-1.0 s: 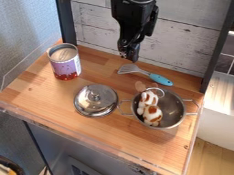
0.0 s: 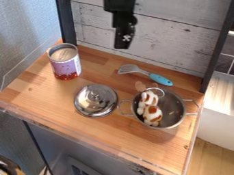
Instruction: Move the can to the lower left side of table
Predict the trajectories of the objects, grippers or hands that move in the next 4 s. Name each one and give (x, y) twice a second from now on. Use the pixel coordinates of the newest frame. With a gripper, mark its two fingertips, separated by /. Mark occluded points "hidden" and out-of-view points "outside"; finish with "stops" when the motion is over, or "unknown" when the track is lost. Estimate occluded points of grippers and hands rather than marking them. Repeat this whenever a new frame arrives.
purple tin can: (65, 61) (65, 61) (65, 61) (65, 61) (64, 62) (51, 71) (41, 79) (34, 83) (30, 85)
black robot gripper: (121, 49)/(122, 47) (105, 46)/(103, 45) (95, 45)/(92, 45) (88, 56)/(85, 54) (82, 60)/(79, 58) (71, 67)/(67, 65) (61, 78)/(57, 76) (54, 77)/(51, 76) (50, 76)/(46, 75)

